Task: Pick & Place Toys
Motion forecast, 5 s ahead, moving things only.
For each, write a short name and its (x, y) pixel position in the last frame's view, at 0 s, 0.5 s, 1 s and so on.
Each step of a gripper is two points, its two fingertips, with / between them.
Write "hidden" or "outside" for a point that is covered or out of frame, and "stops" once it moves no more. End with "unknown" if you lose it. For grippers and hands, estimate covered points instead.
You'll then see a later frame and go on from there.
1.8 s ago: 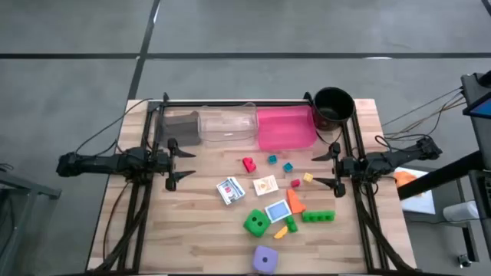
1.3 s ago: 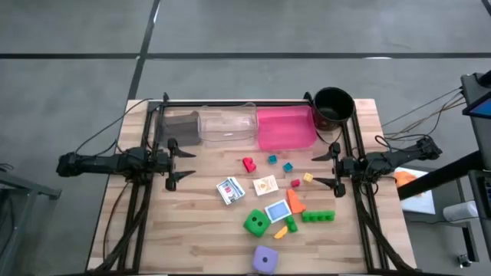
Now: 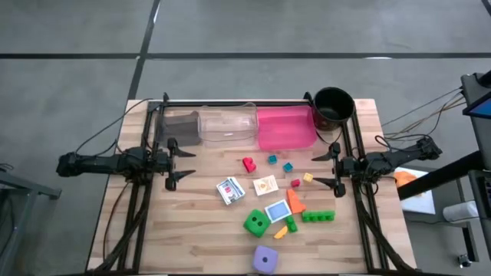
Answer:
small red cube: (295, 183) (295, 183) (295, 183) (295, 183) (295, 183) (295, 183) hidden hidden (277, 173) (283, 148) hidden
robot's right gripper: (313, 178)/(312, 161) (314, 174)/(313, 158) (318, 167)/(317, 150) (314, 161)/(316, 146) (303, 170)/(306, 155) (300, 186)/(299, 170) (296, 189)/(294, 174) (296, 183)/(295, 180) (286, 177)/(286, 173) (279, 148)/(280, 144) (284, 129)/(286, 124)

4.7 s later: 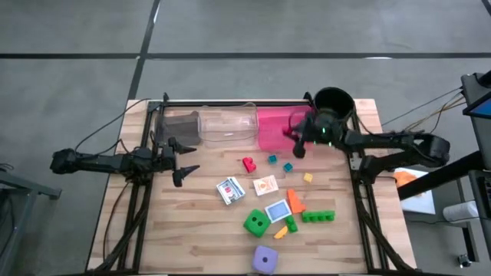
long green brick: (318, 216) (318, 216) (318, 216) (318, 216) (317, 217) (317, 217) (311, 201) (301, 174) (292, 147) (286, 133) (280, 134)
robot's right gripper: (284, 132)/(285, 129) (279, 131)/(283, 122) (280, 159)/(275, 145) (306, 203)/(301, 188) (318, 219)/(317, 203) (319, 224)/(319, 209) (324, 222)/(323, 214) (297, 218)/(295, 210) (281, 163)/(283, 156) (287, 129)/(289, 124) (282, 141)/(285, 129)

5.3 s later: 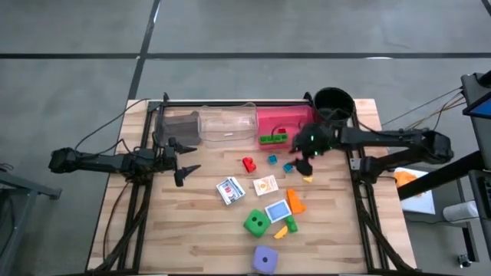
orange curved brick: (295, 202) (295, 202) (295, 200) (300, 199) (301, 200) (279, 191) (282, 158) (285, 129) (289, 121) (293, 119) (295, 117)
robot's right gripper: (288, 166)/(289, 156) (293, 196)/(297, 186) (289, 202)/(294, 192) (291, 204)/(295, 194) (293, 200)/(295, 195) (274, 194)/(273, 188) (275, 158)/(276, 152) (280, 127)/(283, 122) (277, 136)/(282, 124) (288, 174)/(290, 162) (293, 208)/(296, 197)

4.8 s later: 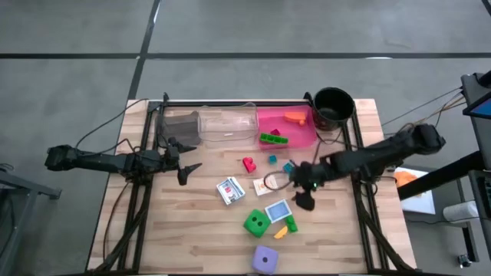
short green brick: (291, 224) (291, 225) (286, 230) (285, 232) hidden hidden hidden hidden (278, 230) (286, 190) (292, 157)
robot's right gripper: (292, 200)/(294, 189) (293, 223)/(297, 213) (287, 232)/(291, 221) (287, 237)/(291, 225) (286, 241)/(290, 228) (286, 235)/(291, 223) (292, 231)/(293, 225) (297, 228)/(298, 222) (283, 235)/(283, 228) (286, 226)/(284, 219) (292, 152)/(294, 147)

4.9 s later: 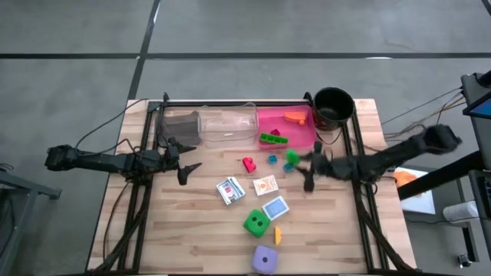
short green brick: (292, 157) hidden hidden hidden (301, 134) (301, 134) (301, 134) hidden hidden (301, 134) (301, 134)
small blue cube: (288, 167) (288, 167) (288, 167) (288, 167) (288, 167) hidden (278, 172) (271, 143) (280, 136) (288, 130) (288, 130)
robot's right gripper: (289, 163)/(291, 157) (297, 132)/(299, 128) (285, 142)/(291, 130) (283, 167)/(286, 157) (284, 174)/(287, 164) (285, 173)/(286, 169) (273, 175)/(273, 169) (267, 145)/(269, 140) (282, 129)/(285, 125) (277, 141)/(283, 128) (302, 180)/(304, 168)

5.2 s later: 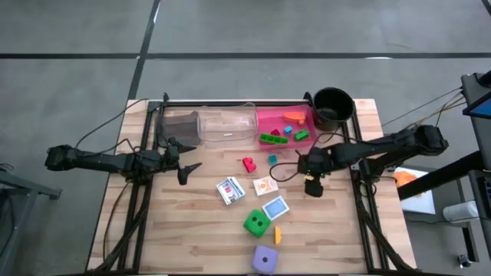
small yellow cube: (308, 177) (308, 177) (308, 177) hidden (283, 186) (274, 167) (279, 131) stops
robot's right gripper: (305, 184)/(307, 172) (306, 184)/(309, 172) (305, 185)/(308, 174) (304, 185)/(305, 179) (276, 198)/(275, 192) (268, 166)/(269, 160) (276, 135)/(279, 130) (272, 143)/(279, 130) (269, 165)/(272, 154) (266, 169)/(271, 157) (264, 169)/(270, 156)

